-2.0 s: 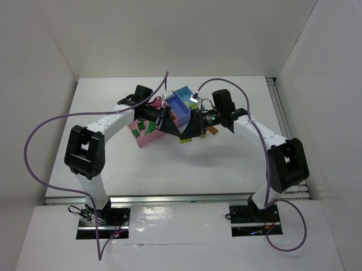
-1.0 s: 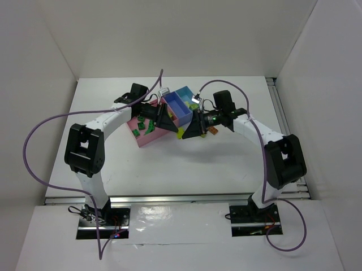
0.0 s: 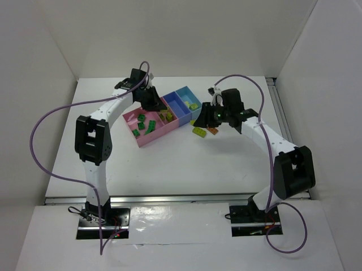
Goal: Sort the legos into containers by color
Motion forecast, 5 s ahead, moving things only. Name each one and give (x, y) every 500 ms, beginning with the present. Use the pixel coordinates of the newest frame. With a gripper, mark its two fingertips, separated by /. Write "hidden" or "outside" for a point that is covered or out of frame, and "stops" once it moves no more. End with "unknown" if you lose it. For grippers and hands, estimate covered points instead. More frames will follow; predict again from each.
small lime green brick: (193, 123) (180, 109) (170, 116) (169, 116) (169, 116) (169, 116) (169, 116) (169, 116) (169, 116) hidden (169, 116)
orange brick: (212, 129) (212, 129) (212, 129) (212, 129) hidden (212, 130) (209, 130) (192, 114) (178, 108) stops
robot's left gripper: (161, 111)/(163, 110) (152, 112)/(166, 108) (120, 114)/(133, 105) (122, 117)/(136, 108) (131, 111)/(145, 105) (134, 111)/(147, 106) (148, 113)/(161, 111) (140, 119)/(154, 116) (138, 122)/(154, 119) (171, 127)/(186, 129) (156, 131)/(171, 130)
robot's right gripper: (195, 124)/(200, 124) (180, 111)/(186, 110) (166, 114)/(176, 112) (194, 111)/(196, 110) (208, 135)/(220, 134) (208, 130)/(220, 128) (208, 132)/(213, 131) (184, 103)/(190, 102) (180, 108)/(190, 107) (210, 119)/(218, 119) (195, 126)/(206, 126)

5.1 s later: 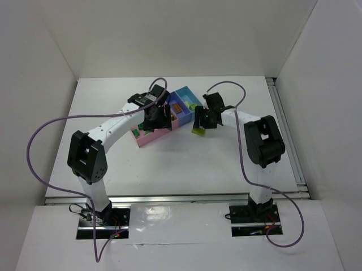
long lime green brick: (199, 131) (191, 142) (190, 145) (189, 146) (186, 139) (183, 131) (170, 118) (164, 115) stops
pale yellow-green square brick: hidden hidden (212, 115) (212, 115) (214, 118) (216, 121) hidden hidden hidden (190, 104) (192, 106)
robot's left gripper: (154, 131)/(169, 129) (162, 136)/(177, 136) (175, 148)/(191, 146) (182, 148)/(192, 146) (182, 149)/(186, 148) (180, 134)/(184, 134) (166, 115)/(169, 115) (160, 117)/(174, 114) (146, 107)/(160, 102) (131, 109)/(145, 103) (129, 114)/(142, 108)
robot's right gripper: (194, 127)/(204, 127) (190, 135)/(198, 134) (212, 121)/(222, 124) (209, 110)/(220, 112) (209, 115)/(219, 117) (213, 119)/(219, 120) (217, 117)/(223, 118) (206, 99)/(212, 100) (193, 100)/(199, 100) (188, 99)/(198, 99) (209, 124)/(223, 126)

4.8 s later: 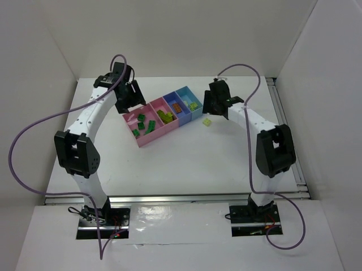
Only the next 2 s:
pale yellow-green square brick: (207, 122) (207, 122) (210, 122) (200, 114) (191, 104)
robot's right gripper: (206, 110)/(217, 111) (204, 127)/(218, 128) (206, 121)/(215, 123) (213, 117)/(219, 118) (194, 96)/(204, 98)

